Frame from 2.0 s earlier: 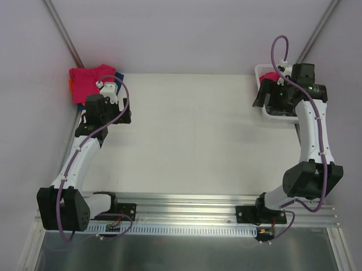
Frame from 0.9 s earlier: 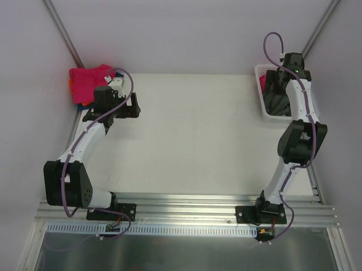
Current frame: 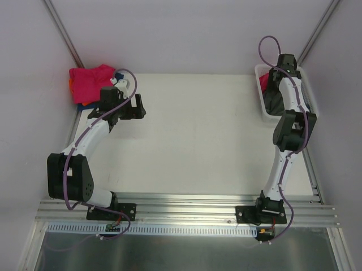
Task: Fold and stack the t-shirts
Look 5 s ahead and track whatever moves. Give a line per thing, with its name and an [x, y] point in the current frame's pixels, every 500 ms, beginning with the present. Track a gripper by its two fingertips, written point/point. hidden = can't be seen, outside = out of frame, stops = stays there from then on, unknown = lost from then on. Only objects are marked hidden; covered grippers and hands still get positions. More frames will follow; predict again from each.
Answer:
dark grey t-shirt: [284, 100] [284, 100] [284, 100] [283, 95] [256, 90] [202, 94] [176, 114] [180, 143] [182, 147] stops
robot's left gripper: [127, 112]/[145, 112] [128, 114]/[146, 114] [132, 117]/[149, 116] [130, 123]/[148, 122] [129, 119]/[147, 118] [117, 125]/[135, 121] [102, 125]/[120, 117] [102, 126]/[119, 117] [107, 125]/[123, 117] [109, 125]/[125, 116] [109, 120]/[124, 111]
robot's right gripper: [274, 92]/[288, 93] [275, 97]/[277, 97] [276, 96]/[276, 96] [283, 79]/[283, 79] [246, 66]/[246, 66] [195, 48]/[195, 48] [207, 52]/[207, 52] [206, 110]/[224, 99] [198, 129]/[209, 126] [195, 128]/[201, 128] [199, 145]/[205, 144]

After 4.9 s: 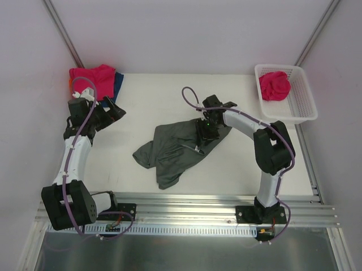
robot's left gripper: [109, 120]/[124, 111] [110, 119]/[124, 110] [110, 119]/[124, 110] [110, 121]/[125, 112] [110, 122]/[125, 112] [111, 125]/[125, 115] [111, 125]/[125, 116] [110, 125]/[125, 116] [111, 126]/[125, 117] [113, 127]/[127, 118] [122, 129]/[136, 121]
robot's right gripper: [198, 145]/[205, 144] [200, 143]/[207, 142] [200, 122]/[207, 121] [206, 118]/[212, 117] [211, 119]/[217, 118] [203, 129]/[209, 127] [199, 131]/[205, 129] [197, 134]/[203, 132] [198, 129]/[204, 127] [202, 130]/[202, 130] [205, 109]/[205, 109]

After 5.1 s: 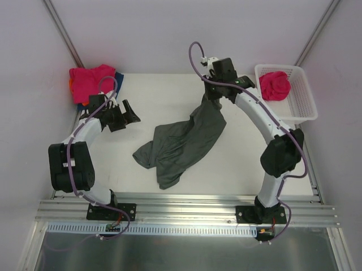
dark grey t-shirt: [183, 143] [182, 141] [183, 142] [182, 135] [180, 121] [178, 107] [176, 95] [178, 109] [176, 134] stops
robot's left gripper: [125, 126]/[140, 119] [139, 118]/[153, 114] [147, 120]/[157, 117] [154, 126]/[161, 122] [160, 126]/[160, 125] [132, 75]/[133, 75] [117, 60]/[117, 59] [113, 69]/[113, 68] [116, 101]/[128, 91] [126, 141]/[137, 128] [128, 140]/[136, 131]
robot's right gripper: [206, 96]/[206, 96] [216, 95]/[216, 95] [216, 98]/[216, 98] [217, 97]/[217, 97] [218, 97]/[218, 97] [240, 75]/[240, 75] [243, 68]/[243, 68] [245, 84]/[245, 84] [227, 124]/[227, 124] stops

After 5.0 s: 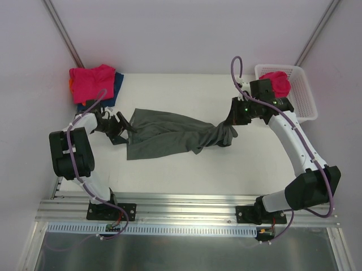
dark grey t-shirt: [175, 134] [175, 134] [176, 134] [176, 134] [176, 134] [176, 134] [181, 130] [191, 126] stops
robot's left gripper: [128, 141]/[136, 131] [129, 134]/[136, 125] [131, 138]/[138, 130] [134, 137]/[139, 131] [136, 137]/[138, 135] [136, 136]/[136, 136] [121, 111]/[121, 111] [127, 130]/[136, 121] [140, 136]/[146, 130] [146, 137]/[151, 133] [146, 137]/[151, 133]
robot's right gripper: [225, 124]/[225, 124] [226, 123]/[226, 123] [225, 119]/[225, 119] [225, 118]/[225, 118] [225, 118]/[225, 118] [228, 117]/[228, 117] [239, 101]/[239, 101] [241, 92]/[241, 92] [240, 96]/[240, 96] stops

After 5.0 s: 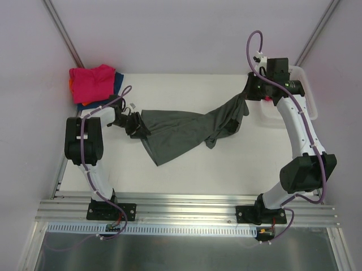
dark grey t-shirt: [192, 128] [192, 128] [192, 127] [189, 113] [185, 97] [180, 79] [191, 72] [181, 88] [183, 117] [179, 125] [180, 132]
robot's left gripper: [146, 137]/[151, 134] [148, 136]/[150, 134] [149, 131]/[150, 130] [138, 92]/[138, 92] [124, 66]/[124, 66] [109, 39]/[109, 39] [94, 22]/[95, 22] [80, 31]/[81, 31] [62, 46]/[64, 46] [92, 63]/[92, 63] [117, 97]/[118, 97]
robot's right gripper: [241, 96]/[241, 96] [241, 95]/[241, 95] [242, 95]/[242, 95] [243, 82]/[243, 82] [252, 68]/[252, 68] [260, 57]/[260, 57] [280, 50]/[280, 50] [287, 78]/[287, 78] [306, 106]/[306, 106] [270, 79]/[270, 79] [238, 102]/[238, 102]

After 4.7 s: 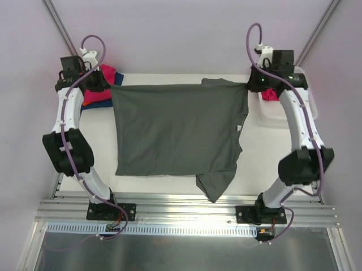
dark grey t-shirt: [179, 132] [180, 132] [180, 129] [181, 136] [182, 140] stops
robot's left gripper: [109, 86]/[109, 86] [118, 91]/[119, 91] [124, 87]/[125, 87] [123, 101]/[123, 101] [124, 106]/[124, 106] [116, 110]/[132, 108] [124, 104]/[140, 101] [127, 105]/[141, 102] [127, 109]/[142, 106] [127, 111]/[141, 107] [128, 113]/[142, 109]
robot's right gripper: [247, 87]/[247, 87] [237, 102]/[237, 102] [236, 99]/[236, 99] [235, 119]/[235, 119] [235, 121]/[235, 121] [231, 125]/[235, 125] [228, 114]/[232, 114] [222, 117]/[227, 117] [222, 116]/[223, 116] [225, 121]/[225, 121] [218, 135]/[218, 135]

